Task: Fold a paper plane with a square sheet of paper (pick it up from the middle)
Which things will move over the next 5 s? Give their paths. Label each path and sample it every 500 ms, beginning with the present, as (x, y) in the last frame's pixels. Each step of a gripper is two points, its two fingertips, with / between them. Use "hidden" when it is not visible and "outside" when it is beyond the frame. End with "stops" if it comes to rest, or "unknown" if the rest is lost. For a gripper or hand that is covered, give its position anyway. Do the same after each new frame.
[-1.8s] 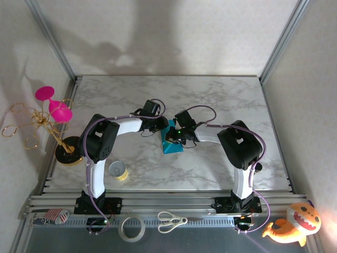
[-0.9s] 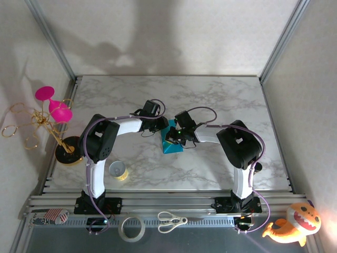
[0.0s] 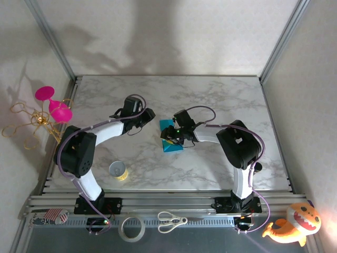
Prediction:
robot's left gripper: (149, 118)/(153, 115) (155, 131)/(158, 129) (164, 137)/(164, 137) (163, 137)/(163, 137) (163, 137)/(164, 137) (164, 136)/(164, 136) (165, 134)/(165, 133) (170, 136)/(171, 135) (169, 143)/(170, 143) (169, 144)/(170, 143) (167, 145)/(168, 145)
robot's right gripper: (162, 138)/(167, 140) (164, 139)/(167, 141) (167, 141)/(167, 141) (167, 141)/(167, 141) (170, 133)/(170, 133) (172, 136)/(172, 136) stops

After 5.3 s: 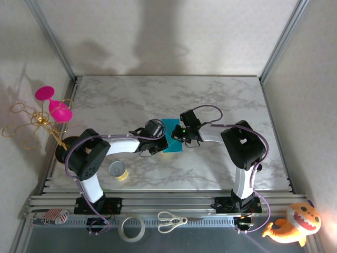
robot's left gripper: (166, 146)/(166, 146) (165, 146)/(165, 146) (165, 146)/(165, 146) (165, 146)/(165, 146) (167, 145)/(168, 145) (166, 148)/(166, 148) (158, 150)/(158, 150) (164, 146)/(164, 146) stops
robot's right gripper: (173, 138)/(173, 138) (173, 138)/(173, 138) (172, 136)/(172, 136) (170, 143)/(170, 144) (170, 143)/(170, 144) (170, 143)/(170, 143) (170, 143)/(170, 143) (170, 143)/(170, 143) (169, 142)/(169, 142) (172, 139)/(172, 139) (186, 125)/(186, 125)

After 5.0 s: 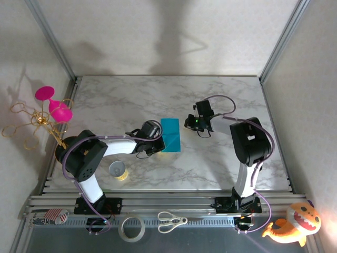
teal folded paper: (170, 135) (170, 135) (170, 135) (170, 135) (170, 134) (171, 134) (171, 134) (171, 134) (170, 125) (168, 116) (162, 114)
robot's left gripper: (163, 147)/(163, 147) (166, 141)/(166, 141) (165, 145)/(165, 144) (164, 136)/(164, 136) (163, 137)/(164, 137) (164, 137)/(164, 137) (164, 137)/(164, 137) (164, 137)/(164, 137) (157, 133)/(159, 132) (154, 129)/(160, 121) (160, 124)/(163, 119)
robot's right gripper: (186, 125)/(186, 125) (172, 137)/(172, 138) (171, 139)/(172, 139) (171, 139)/(172, 139) (173, 134)/(178, 137) (174, 137)/(177, 139) (173, 137)/(175, 139) (171, 136)/(173, 137) (171, 134)/(171, 135) (170, 117)/(170, 117) (166, 115)/(167, 115)

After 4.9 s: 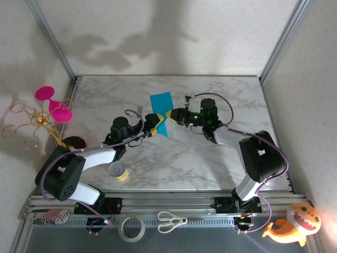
teal folded paper: (162, 114) (163, 113) (153, 108) (150, 111) (154, 118) (160, 126) (161, 128) (162, 130) (166, 133) stops
robot's left gripper: (160, 125)/(163, 118) (161, 122)/(162, 121) (156, 118)/(156, 118) (143, 118)/(144, 118) (159, 130)/(163, 130) (154, 129)/(164, 125) (135, 134)/(147, 124) (138, 137)/(150, 127) (147, 142)/(159, 132) (150, 144)/(161, 135) (155, 146)/(159, 142)
robot's right gripper: (167, 115)/(167, 115) (166, 116)/(167, 116) (182, 111)/(188, 116) (195, 108)/(207, 114) (198, 111)/(210, 117) (189, 117)/(198, 122) (160, 130)/(165, 132) (162, 138)/(168, 139) (166, 133)/(172, 134) (168, 137)/(173, 139) (168, 137)/(173, 139)

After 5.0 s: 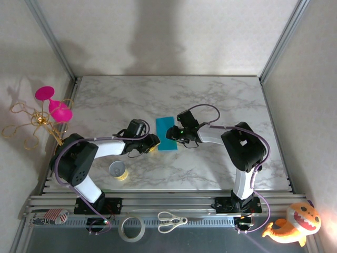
robot's left gripper: (155, 146)/(159, 143) (159, 143)/(162, 141) (159, 138)/(161, 136) (160, 137)/(160, 137) (160, 136)/(160, 136) (160, 136)/(160, 136) (160, 136)/(160, 136) (148, 134)/(152, 130) (157, 130)/(160, 128) (158, 132)/(160, 131) (159, 132)/(160, 132)
robot's right gripper: (168, 137)/(173, 139) (168, 137)/(173, 139) (168, 137)/(173, 139) (168, 134)/(177, 136) (165, 140)/(175, 134) (161, 151)/(168, 142) (164, 145)/(167, 141) (162, 147)/(162, 147) (160, 152)/(160, 151) (161, 148)/(161, 148) (163, 146)/(163, 146)

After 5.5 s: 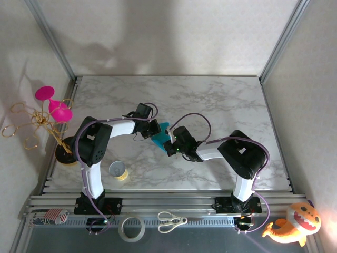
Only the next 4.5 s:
robot's left gripper: (159, 132)/(160, 132) (159, 132)/(160, 132) (159, 132)/(160, 132) (159, 132)/(160, 132) (160, 132)/(160, 132) (160, 132)/(160, 132) (160, 131)/(161, 131) (155, 126)/(157, 124) (159, 140)/(160, 139) (160, 140)/(161, 139)

